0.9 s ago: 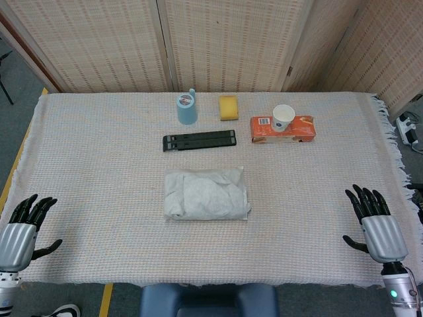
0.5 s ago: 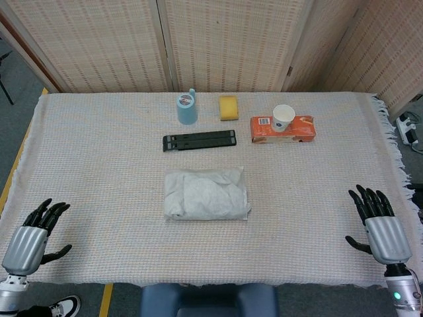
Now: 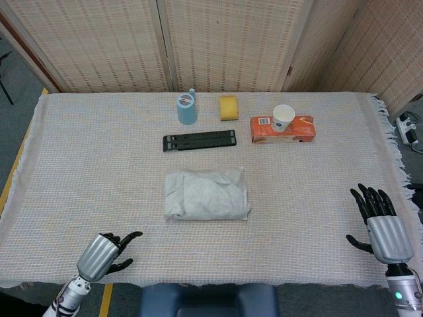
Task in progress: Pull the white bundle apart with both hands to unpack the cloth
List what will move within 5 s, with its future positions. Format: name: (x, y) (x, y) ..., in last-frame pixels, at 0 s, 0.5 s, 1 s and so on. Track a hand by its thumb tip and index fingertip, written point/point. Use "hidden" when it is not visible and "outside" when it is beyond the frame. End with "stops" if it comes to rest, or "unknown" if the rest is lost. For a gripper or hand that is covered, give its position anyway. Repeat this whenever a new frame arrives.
left robot hand: (132, 260)/(142, 233) (162, 239)/(170, 220) (170, 223)/(176, 209) (173, 217)/(176, 209) (176, 217)/(178, 212) (177, 217)/(179, 213) (176, 216)/(178, 212) (176, 215)/(178, 210) (174, 213)/(176, 208) (169, 210)/(171, 205) (169, 209)/(170, 203)
right robot hand: (347, 236)/(351, 190) (346, 235)/(350, 188) (345, 234)/(348, 188) (344, 235)/(346, 189) (320, 229)/(318, 189) (283, 215)/(280, 194) (260, 209)/(258, 196) (251, 210)/(248, 197) (249, 211)/(247, 201) (253, 211)/(254, 206) (256, 211)/(258, 205)

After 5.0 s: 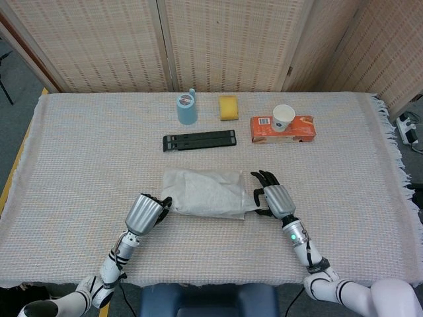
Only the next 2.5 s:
translucent plastic bag: (204, 193) (196, 194) (165, 184) (135, 172) (140, 176) (147, 180)
light grey cloth: (206, 193) (206, 195) (221, 193) (249, 189) stops
left robot hand: (169, 209)/(170, 203) (153, 199)/(155, 193) (123, 186)/(123, 180) (91, 179)/(90, 174) (101, 192)/(103, 166) (105, 209)/(106, 169)
right robot hand: (256, 211)/(258, 205) (274, 200)/(276, 196) (303, 188)/(306, 183) (338, 176)/(342, 172) (336, 181)/(335, 153) (336, 204)/(336, 158)

